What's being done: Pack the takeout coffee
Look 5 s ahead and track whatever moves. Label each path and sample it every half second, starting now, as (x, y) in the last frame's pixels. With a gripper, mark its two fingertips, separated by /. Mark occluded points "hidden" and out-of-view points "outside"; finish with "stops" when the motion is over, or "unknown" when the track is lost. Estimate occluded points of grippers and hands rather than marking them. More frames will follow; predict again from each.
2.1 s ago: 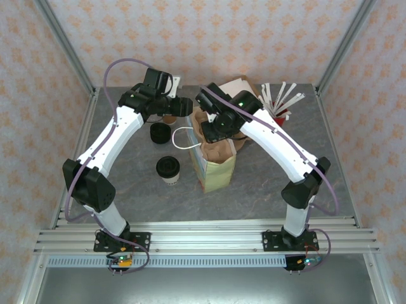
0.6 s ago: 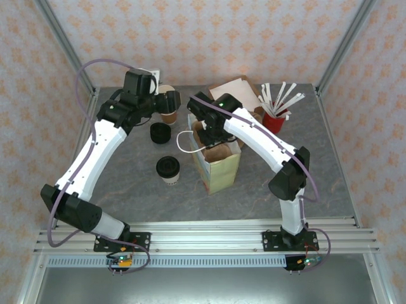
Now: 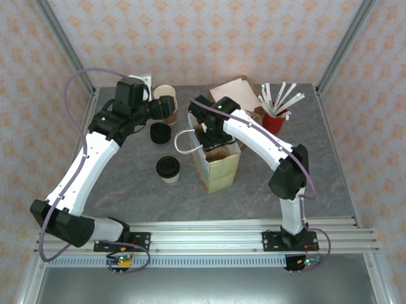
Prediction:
brown pulp cup carrier: (213, 144) (213, 146) hidden hidden hidden hidden hidden (216, 153) stops
robot's left gripper: (152, 103)/(170, 101) (151, 106)/(169, 105) (150, 107)/(168, 105) (150, 107)/(168, 105) (150, 108)/(168, 107) (149, 111)/(167, 109) (149, 112)/(167, 110) (149, 114)/(166, 112) (151, 119)/(168, 117) (150, 127)/(167, 125) (150, 148)/(163, 142)
robot's right gripper: (210, 148)/(216, 145) (211, 151)/(216, 149) (211, 157)/(217, 154) (211, 162)/(218, 159) (212, 164)/(219, 161) (210, 164)/(221, 160) (207, 157)/(222, 152) (206, 144)/(223, 139) (207, 132)/(224, 127) (208, 116)/(227, 110) (195, 128)/(212, 119)

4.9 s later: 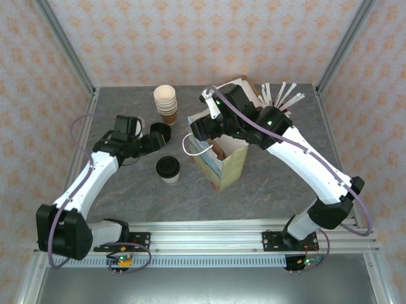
white coffee cup with black lid: (168, 170) (168, 170) (172, 179) (173, 181) stops
robot's left gripper: (147, 147)/(161, 142) (157, 155)/(166, 150) (164, 166)/(173, 162) (144, 151)/(155, 145) (113, 147)/(123, 137) (115, 147)/(126, 137) (118, 149)/(129, 138) stops
robot's right gripper: (195, 126)/(213, 117) (195, 128)/(212, 118) (192, 130)/(209, 120) (167, 171)/(177, 152) (163, 186)/(171, 167) (169, 187)/(178, 168) stops

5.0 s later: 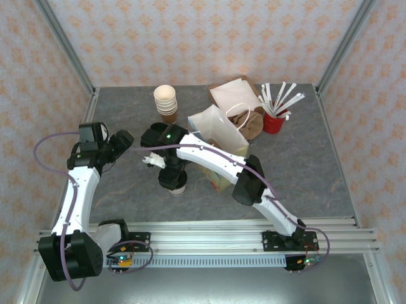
white coffee cup with black lid: (175, 181) (175, 181) (172, 180) (169, 164) (193, 125) (221, 123) (227, 136) (225, 144) (225, 146) (225, 149) (224, 151)
robot's left gripper: (120, 149)/(130, 138) (120, 149)/(130, 138) (120, 149)/(131, 138) (121, 141)/(131, 132) (144, 123)/(156, 116) (178, 109)/(193, 110) (187, 111)/(200, 116) (189, 114)/(201, 119) stops
robot's right gripper: (172, 186)/(179, 169) (173, 184)/(179, 170) (169, 183)/(174, 169) (169, 168)/(177, 152) (200, 129)/(213, 117) (226, 125)/(242, 117) (223, 134)/(238, 126) (221, 143)/(235, 135) (220, 146)/(233, 138) (219, 149)/(232, 141) (220, 153)/(233, 145)

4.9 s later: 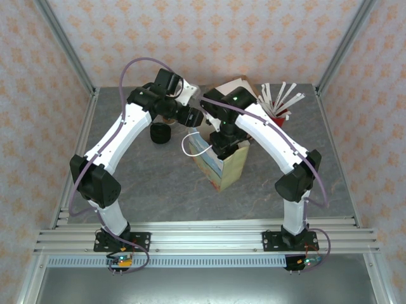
robot's right gripper: (221, 152)/(233, 144) (220, 155)/(232, 148) (218, 156)/(230, 148) (219, 158)/(231, 150) (218, 161)/(230, 153) stops

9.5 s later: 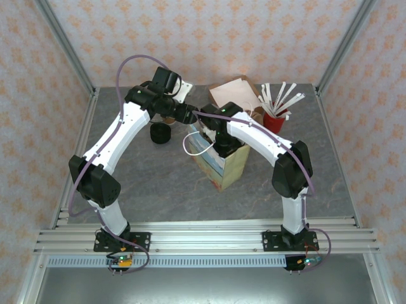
robot's left gripper: (183, 112)/(196, 116) (183, 112)/(196, 116) (183, 112)/(196, 116) (184, 112)/(196, 117) (185, 112)/(197, 117) (185, 113)/(197, 117) (185, 113)/(197, 117) (187, 107)/(201, 111) (186, 91)/(203, 92) (171, 95)/(188, 94) (170, 96)/(188, 96)
robot's right gripper: (217, 163)/(230, 154) (216, 164)/(233, 152) (216, 164)/(234, 152) (215, 160)/(233, 148) (213, 155)/(231, 143) (213, 150)/(232, 138) (214, 135)/(235, 124) (241, 118)/(267, 111) (283, 105)/(306, 110) (279, 104)/(291, 107) (263, 100)/(273, 101)

